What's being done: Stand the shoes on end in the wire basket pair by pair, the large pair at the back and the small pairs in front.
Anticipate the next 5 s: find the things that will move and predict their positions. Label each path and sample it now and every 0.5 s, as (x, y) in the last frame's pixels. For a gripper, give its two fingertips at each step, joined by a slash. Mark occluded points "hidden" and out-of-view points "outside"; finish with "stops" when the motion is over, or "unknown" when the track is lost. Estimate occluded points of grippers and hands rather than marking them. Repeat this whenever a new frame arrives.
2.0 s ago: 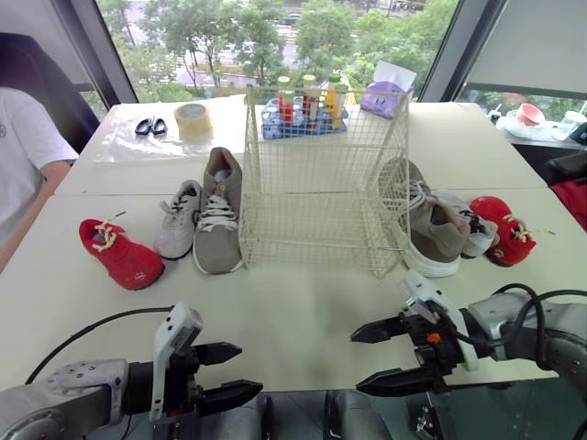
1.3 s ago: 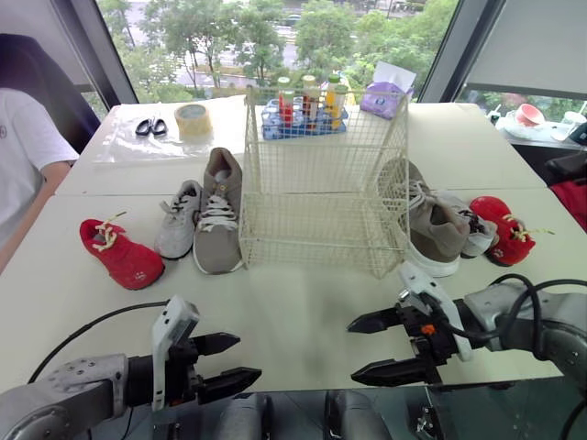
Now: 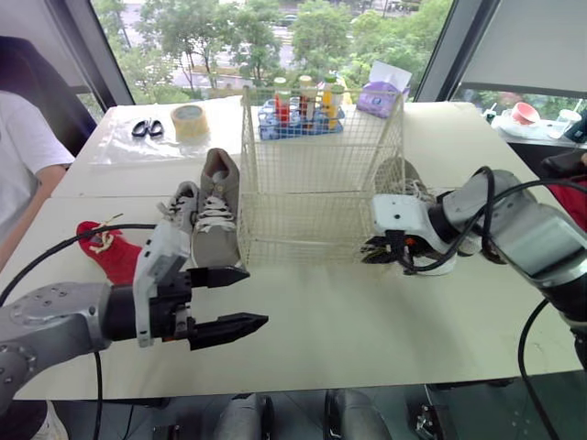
cream wire basket: (322, 183) (313, 176) (314, 175) (313, 176) (312, 178) (310, 179) (308, 180) (310, 174) stops
large grey-brown sneaker: (420, 216) (417, 216) (417, 216) (415, 216) (412, 216) (408, 216) (404, 215) (451, 175) (352, 91) (304, 62) (291, 70)
small white sneaker: (460, 223) (457, 224) (457, 224) (455, 223) (453, 222) (449, 221) (446, 221) hidden (470, 214) stops
left gripper: (250, 274)/(269, 318) (252, 274)/(272, 314) (255, 272)/(274, 313) (272, 282)/(293, 321) (289, 291)/(313, 328) (286, 291)/(310, 327) (283, 291)/(306, 326) (268, 279)/(286, 311) (179, 125)/(186, 144) (147, 67)/(152, 77) (152, 72)/(162, 77)
right gripper: (361, 246)/(361, 260) (360, 227)/(360, 235) (365, 211)/(367, 246) (402, 217)/(424, 231) (438, 224)/(481, 217) (427, 223)/(464, 216) (415, 222)/(447, 215) (469, 181)/(486, 177) (388, 78)/(407, 56) (348, 41)/(365, 11) (334, 49)/(347, 16)

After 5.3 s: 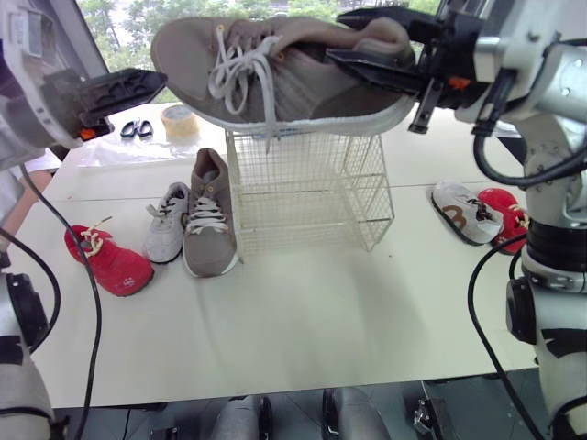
large grey-brown sneaker: (283, 75) (275, 73) (259, 82) (257, 82) (265, 45) (273, 7) (295, 30) (316, 42) (336, 42) (359, 45) (353, 61)
left gripper: (156, 74)/(168, 77) (140, 77)/(148, 81) (147, 85)/(160, 88) (162, 89)/(179, 88) (197, 75)/(208, 64) (232, 60)/(237, 39) (239, 93)/(244, 76) (249, 107)/(255, 93) (242, 139)/(255, 140) (230, 182)/(252, 200) (218, 187)/(242, 202)
right gripper: (326, 53)/(336, 18) (322, 47)/(333, 11) (309, 59)/(319, 20) (309, 63)/(319, 26) (313, 55)/(322, 48) (317, 46)/(325, 70) (329, 5)/(334, 35) (338, 2)/(339, 25) (346, 14)/(353, 23) (351, 37)/(370, 32) (338, 80)/(363, 61)

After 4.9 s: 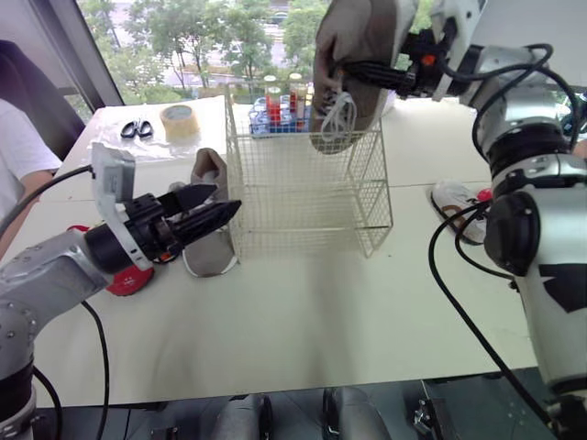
cream wire basket: (308, 173) (308, 173) (311, 172) (314, 172) (318, 172) (323, 171) (331, 169) (326, 169) (322, 168) stops
large grey-brown sneaker: (356, 60) (342, 84) (340, 102) (346, 105) (352, 105) (357, 107) (368, 103) (364, 102) stops
large grey-brown sneaker: (209, 214) (209, 214) (211, 214) (214, 213) (217, 212) (221, 208) (188, 82) (269, 14) (289, 32) (285, 66) (277, 93)
small white sneaker: (466, 213) (465, 212) (468, 213) (471, 214) (474, 216) (477, 217) hidden (484, 218) stops
small white sneaker: (167, 223) (167, 223) (167, 223) (170, 222) (174, 221) (179, 218) (184, 210) hidden hidden (180, 210) (182, 210)
left gripper: (218, 187)/(242, 202) (222, 189)/(246, 202) (216, 184)/(239, 196) (210, 177)/(228, 187) (211, 172)/(220, 178) (219, 184)/(227, 189) (172, 50)/(169, 55) outside outside (265, 74)/(278, 62) (240, 102)/(270, 113)
right gripper: (341, 67)/(367, 60) (347, 87)/(372, 58) (387, 74)/(416, 42) (391, 134)/(412, 93) (362, 243)/(364, 195) (348, 249)/(353, 199) (356, 236)/(364, 184) (370, 201)/(382, 154) (375, 188)/(390, 144) (378, 181)/(395, 139) (366, 187)/(383, 151)

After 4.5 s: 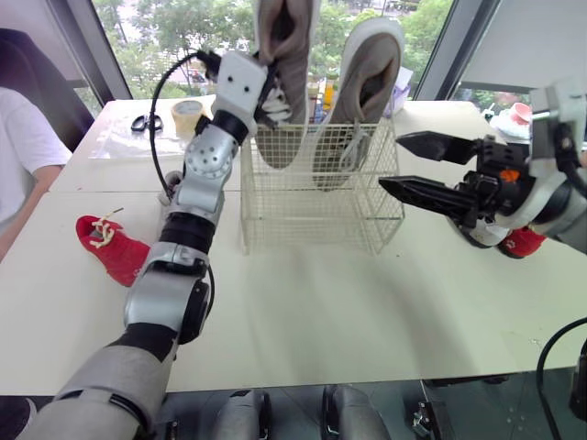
large grey-brown sneaker: (359, 104) (363, 106) (361, 106) (355, 109) (351, 114) (353, 114) (352, 112) (350, 109) (348, 106) stops
large grey-brown sneaker: (285, 66) (277, 93) (272, 104) (268, 109) (266, 115) (267, 115) (265, 113) (262, 110) (260, 108) stops
small white sneaker: (479, 216) (481, 218) (478, 217) (472, 216) (470, 217) (473, 218) (457, 187) (418, 110) (378, 33) (320, 34) (299, 67)
left gripper: (265, 74)/(278, 62) (240, 102)/(270, 113) (234, 153)/(266, 171) (262, 240)/(289, 268) (298, 307)/(323, 352) (293, 299)/(320, 341) (276, 261)/(299, 298) (246, 167)/(259, 196) (216, 74)/(219, 94) (225, 51)/(230, 58) (234, 76)/(246, 77)
right gripper: (378, 181)/(395, 139) (366, 187)/(383, 151) (432, 155)/(446, 145) (497, 170)/(521, 176) (480, 243)/(522, 239) (466, 237)/(504, 232) (446, 202)/(483, 192) (409, 134)/(444, 114) (371, 66)/(405, 36) (352, 77)/(379, 24) (343, 111)/(360, 60)

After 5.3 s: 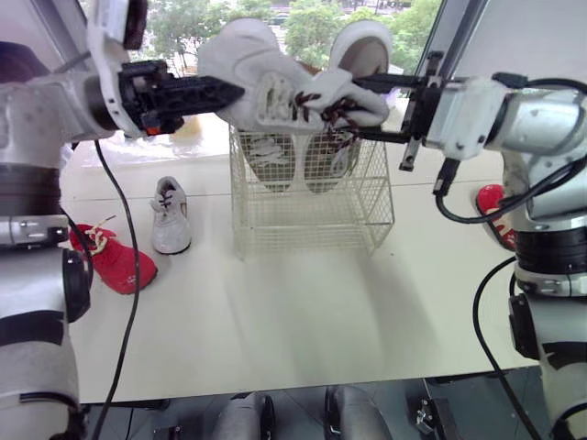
large grey-brown sneaker: (348, 104) (348, 104) (348, 104) (348, 104) (348, 104) (349, 104) (351, 103) (349, 103) (348, 103) (354, 104) (361, 104)
small white sneaker: (290, 87) (284, 61) (266, 11) (285, 49) (287, 58) (307, 86) (344, 128) (358, 158) (351, 162) (353, 165) (360, 165)
left gripper: (232, 88)/(245, 92) (226, 75)/(236, 69) (223, 47)/(227, 29) (241, 90)/(248, 74) (243, 99)/(249, 84) (241, 137)/(251, 131) (242, 190)/(255, 201) (233, 216)/(249, 232) (204, 202)/(227, 217) (174, 168)/(188, 178) (167, 169)/(174, 175)
right gripper: (343, 131)/(352, 82) (341, 126)/(376, 46) (362, 0)/(355, 26) (349, 0)/(345, 15) (347, 0)/(344, 13) (347, 39)/(346, 38) (351, 103)/(353, 79) (357, 141)/(365, 109) (367, 138)/(374, 84) (358, 226)/(347, 161) (338, 282)/(323, 214)

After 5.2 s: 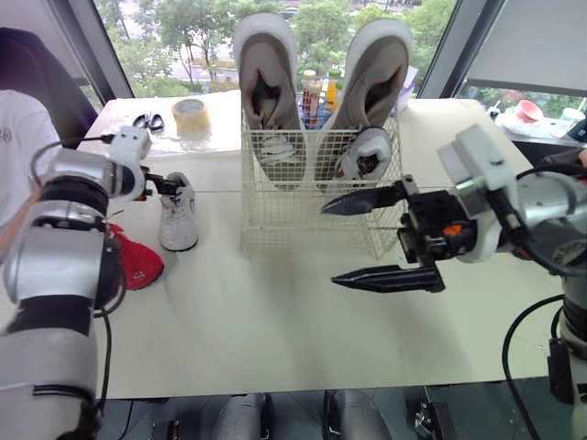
large grey-brown sneaker: (363, 104) (363, 104) (364, 105) (361, 107) (361, 106) (361, 105) (360, 105) (358, 106) (355, 108) (352, 111) (350, 113)
large grey-brown sneaker: (271, 102) (271, 101) (274, 103) (274, 105) (272, 103) (271, 103) (270, 103) (268, 104) (266, 106) (264, 110) (263, 113)
small white sneaker: (179, 213) (167, 163) (184, 86) (236, 94) (279, 111) (285, 158) (281, 165) (279, 166) (278, 167) stops
left gripper: (170, 182)/(178, 188) (156, 135)/(162, 146) (156, 48)/(164, 56) (204, 47)/(219, 53) (256, 77)/(270, 88) (271, 135)/(284, 146) (257, 140)/(279, 149) (247, 195)/(268, 212) (248, 255)/(266, 282) (290, 276)/(314, 314) (315, 289)/(342, 334)
right gripper: (330, 280)/(321, 211) (327, 259)/(322, 195) (333, 237)/(329, 181) (338, 231)/(332, 180) (341, 249)/(337, 200) (334, 253)/(332, 205) (338, 249)/(337, 204) (404, 222)/(415, 199) (472, 202)/(500, 201) (490, 237)/(530, 236) (501, 258)/(548, 257)

